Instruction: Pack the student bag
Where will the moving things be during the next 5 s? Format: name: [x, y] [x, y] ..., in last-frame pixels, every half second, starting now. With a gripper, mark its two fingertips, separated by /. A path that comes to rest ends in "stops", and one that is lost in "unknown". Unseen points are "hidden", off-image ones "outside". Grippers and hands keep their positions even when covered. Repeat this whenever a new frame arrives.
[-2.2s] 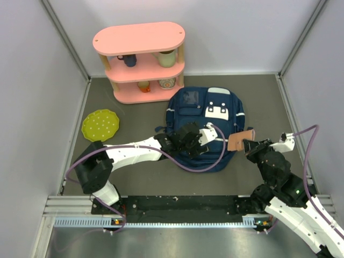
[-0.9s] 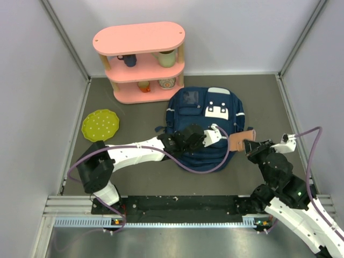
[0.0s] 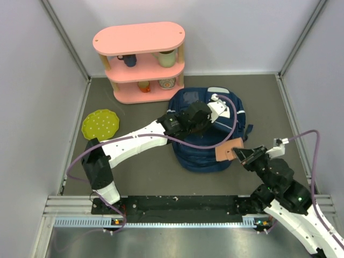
navy blue backpack: [206, 128] [208, 131] [209, 133] [209, 133] [209, 134] [209, 135] [207, 133] [208, 134] [211, 135] stops
tan leather wallet: [230, 149] [212, 147] [209, 139] [213, 133] [214, 134] [214, 135] [213, 134] [213, 134] hidden hidden hidden
left gripper: [211, 126]/[209, 128] [212, 128]/[209, 131] [214, 127]/[211, 130] [213, 126]/[210, 130] [214, 128]/[211, 131] [214, 129]/[211, 132] [212, 128]/[209, 131] [209, 127]/[207, 132] [194, 122]/[196, 136] [189, 127]/[192, 140] [194, 130]/[197, 141]
right gripper: [233, 148]/[235, 152] [215, 145]/[218, 149] [213, 141]/[215, 144] [216, 135]/[218, 139] [221, 135]/[219, 141] [225, 134]/[220, 141] [226, 130]/[220, 138] [235, 133]/[226, 143] [243, 146]/[231, 150] [242, 137]/[229, 144] [240, 129]/[226, 138]

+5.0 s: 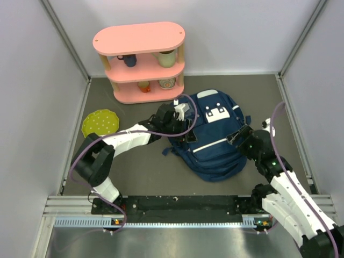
navy blue backpack: [210, 135] [207, 133] [201, 132] [200, 132] stops
left gripper: [194, 130]/[197, 141] [190, 135]/[191, 139] [191, 141]/[190, 144] [192, 141]/[191, 144] [193, 141]/[192, 144] [193, 141]/[192, 144] [193, 141]/[192, 144] [193, 141]/[192, 144] [193, 141]/[192, 144] [193, 141]/[192, 144] [190, 140]/[189, 143]
right gripper: [240, 128]/[226, 138] [234, 133]/[230, 139] [228, 118]/[223, 124] [226, 122]/[232, 133] [214, 135]/[217, 144] [199, 150]/[197, 156] [194, 153]/[192, 157] [190, 154]/[188, 159] [188, 154]/[185, 159] [189, 155]/[187, 159] [198, 156]/[196, 159]

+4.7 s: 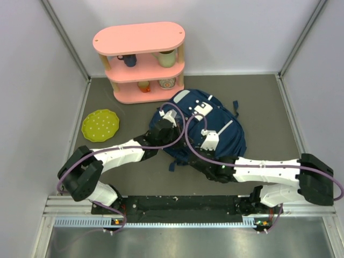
navy blue backpack: [199, 131] [198, 131] [193, 133] [192, 133] [192, 133] [191, 133] [186, 134] stops
left gripper: [192, 141]/[191, 144] [188, 140]/[187, 142] [171, 128]/[175, 136] [164, 139]/[172, 147] [178, 141]/[184, 148] [178, 147]/[177, 150] [164, 143]/[164, 147] [156, 136]/[163, 143] [154, 137]/[166, 145] [161, 144]/[170, 150] [167, 148]/[167, 151]
right gripper: [191, 155]/[189, 159] [203, 157]/[201, 160] [196, 159]/[195, 162] [195, 160]/[194, 163] [197, 160]/[195, 163] [197, 159]/[195, 163] [193, 158]/[192, 162] [191, 157]/[189, 161] stops

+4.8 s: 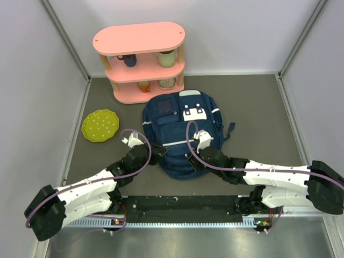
navy blue backpack: [183, 134] [183, 134] [182, 134] [181, 134] [176, 136] [176, 136] [176, 136] [176, 136] stops
left gripper: [167, 148]/[167, 150] [165, 148]/[165, 151] [164, 149]/[163, 152] [161, 149]/[160, 152] [146, 138]/[151, 143] [141, 132]/[154, 140] [150, 144]/[164, 149] [163, 147]/[167, 150] [161, 149]/[161, 151] [160, 149]/[159, 152] [163, 148]/[163, 152]
right gripper: [190, 156]/[188, 160] [188, 156]/[186, 159] [186, 155]/[185, 158] [186, 154]/[184, 157] [191, 154]/[190, 157] [191, 155]/[190, 159] [190, 156]/[189, 160] [192, 156]/[190, 159] [196, 151]/[195, 155] [200, 144]/[199, 148] [202, 140]/[200, 144]

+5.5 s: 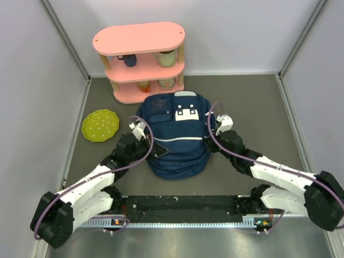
navy blue backpack: [176, 134] [188, 135] [188, 135] [189, 135] [190, 140] [192, 146] [191, 146] stops
left gripper: [166, 147]/[169, 152] [159, 139]/[172, 153] [154, 128]/[164, 143] [159, 126]/[168, 140] [167, 133]/[176, 146] [169, 139]/[177, 152] [164, 133]/[171, 146] [171, 124]/[176, 140] [144, 114]/[152, 132] [126, 113]/[136, 132] [122, 119]/[133, 137]
right gripper: [206, 137]/[205, 141] [226, 130]/[223, 143] [226, 121]/[220, 134] [224, 119]/[211, 132] [226, 128]/[211, 139] [228, 135]/[214, 145] [226, 131]/[215, 144] [224, 125]/[213, 141] [239, 119]/[236, 132] [251, 125]/[251, 132] [255, 131]/[250, 139]

